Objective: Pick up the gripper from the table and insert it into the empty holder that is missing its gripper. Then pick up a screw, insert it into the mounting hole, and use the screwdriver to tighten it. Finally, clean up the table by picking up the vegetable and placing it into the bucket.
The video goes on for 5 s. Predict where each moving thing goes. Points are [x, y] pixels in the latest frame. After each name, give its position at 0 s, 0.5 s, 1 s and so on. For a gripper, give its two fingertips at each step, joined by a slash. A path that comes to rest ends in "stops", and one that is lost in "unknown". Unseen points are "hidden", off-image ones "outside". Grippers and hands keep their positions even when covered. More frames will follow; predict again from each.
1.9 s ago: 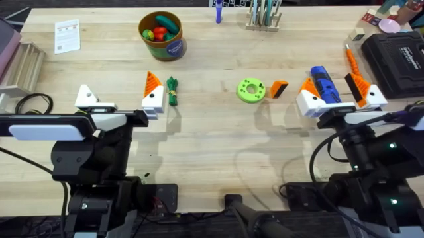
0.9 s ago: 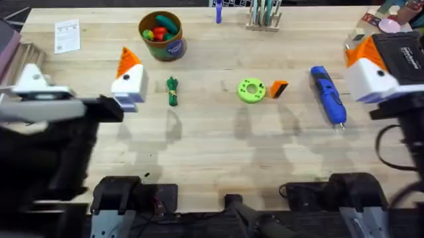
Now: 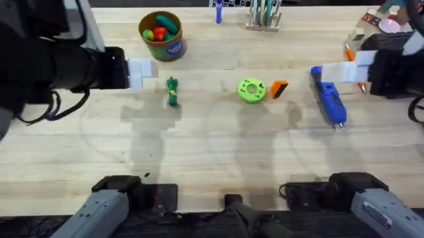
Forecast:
robot's left gripper: [106, 71]/[146, 69] [143, 88]/[176, 84] [165, 92]/[193, 89] [177, 92]/[182, 91] [178, 91]/[178, 91] [167, 68]/[167, 68] [142, 67]/[178, 62] [142, 68]/[179, 63] [139, 83]/[176, 79] [128, 84]/[169, 79] [78, 85]/[127, 73]

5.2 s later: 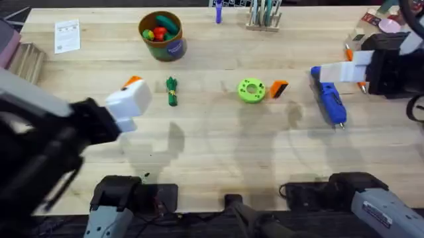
robot's left gripper: [95, 91]/[137, 80] [140, 82]/[172, 82] [178, 89]/[205, 111] [193, 99]/[215, 128] [203, 109]/[220, 145] stops
robot's right gripper: [326, 71]/[366, 70] [326, 71]/[366, 70] [326, 71]/[366, 70] [326, 71]/[366, 70] [326, 71]/[366, 70] [326, 71]/[366, 70] [326, 71]/[366, 70] [326, 71]/[366, 70] [313, 75]/[351, 75] [279, 81]/[313, 79] [269, 87]/[299, 84]

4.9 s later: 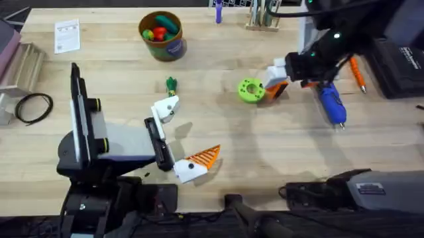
orange gripper fingertip with black pad: [279, 89] [279, 89] [280, 89] [280, 83] [264, 57] [241, 50] [212, 54] [209, 95] [205, 118] [199, 114] [197, 113]
robot's right gripper: [271, 87]/[302, 85] [270, 85]/[297, 83] [285, 84]/[285, 84] [290, 76]/[290, 76] [282, 46]/[282, 46] [248, 30]/[248, 30] [226, 56]/[226, 56] [221, 94]/[221, 94] [218, 114]/[218, 114] [212, 110]/[212, 110] [209, 110]/[209, 110]

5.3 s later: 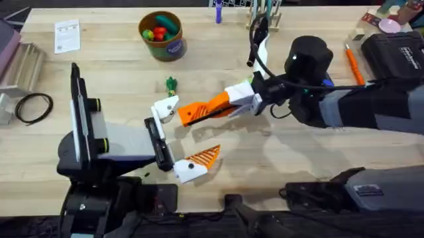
orange gripper fingertip with black pad: [195, 113] [191, 114] [189, 114] [187, 111] [184, 110] [183, 109] [176, 106] [175, 104] [175, 105] [176, 106] [180, 108]
robot's right gripper: [209, 110]/[209, 110] [205, 110]/[205, 110] [203, 109]/[203, 109] [200, 107]/[200, 107] [198, 107]/[198, 107] [195, 105]/[195, 105] [188, 100]/[188, 100] [183, 98]/[183, 98] [184, 98]/[184, 98] [181, 90]/[184, 97] [197, 58]/[201, 73]

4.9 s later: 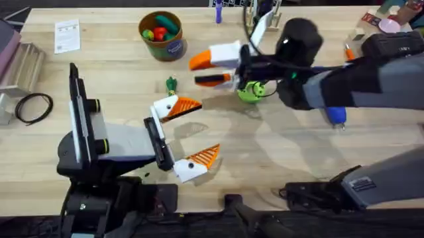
robot's right gripper: [193, 64]/[197, 78] [232, 64]/[246, 77] [268, 59]/[294, 62] [275, 64]/[302, 66] [278, 67]/[305, 69] [273, 84]/[301, 81] [264, 89]/[293, 89] [256, 77]/[283, 83] [250, 75]/[272, 85] [252, 78]/[271, 86] [255, 80]/[269, 86]

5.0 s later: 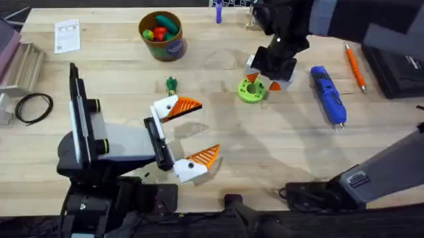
small black screw: [260, 86] [260, 86] [260, 86] [259, 86] [255, 68] [249, 45] hidden hidden hidden hidden hidden
robot's right gripper: [255, 80]/[269, 86] [256, 82]/[267, 87] [259, 83]/[263, 85] [261, 83]/[261, 83] [262, 64]/[262, 64] [253, 36]/[253, 36] [221, 62]/[221, 62] [193, 76]/[193, 76] [172, 83]/[172, 83] [171, 89]/[171, 89] [169, 91]/[169, 91]

